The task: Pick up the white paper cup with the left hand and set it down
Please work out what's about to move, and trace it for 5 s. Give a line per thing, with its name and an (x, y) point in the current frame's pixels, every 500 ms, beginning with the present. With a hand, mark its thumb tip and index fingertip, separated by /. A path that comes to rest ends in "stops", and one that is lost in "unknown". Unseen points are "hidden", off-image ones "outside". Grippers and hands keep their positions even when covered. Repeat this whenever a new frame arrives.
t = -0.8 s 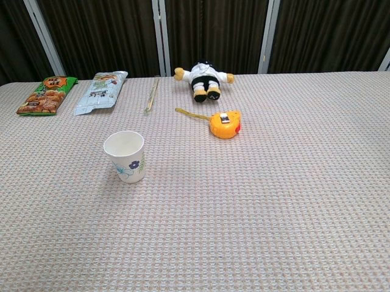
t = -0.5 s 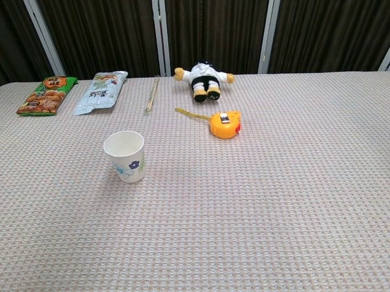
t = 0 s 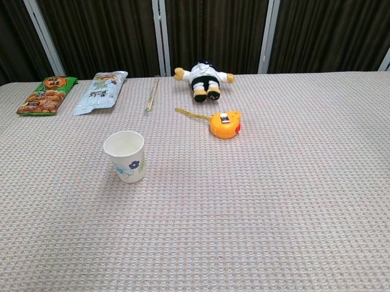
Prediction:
white floral paper cup: (126, 156) (126, 156) (126, 156) (126, 156) (128, 155) (115, 157) (89, 162) (77, 164) (77, 164) (88, 162) (123, 156)
left robot hand: outside (9, 156)/(29, 83) (63, 160)/(84, 108) (111, 164)/(126, 122) (123, 159)/(132, 129) (108, 158)/(113, 135) (77, 165)/(86, 134) (70, 172)/(87, 127) (84, 184)/(99, 148) (104, 179)/(109, 149) (140, 166)/(137, 136)

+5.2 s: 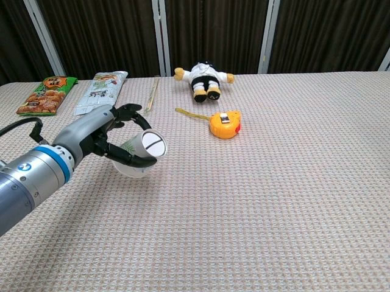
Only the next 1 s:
white floral paper cup: (139, 153) (132, 165) (127, 165)
left robot hand: (156, 161)/(150, 130) (141, 173)/(143, 142) (99, 166)/(101, 103)

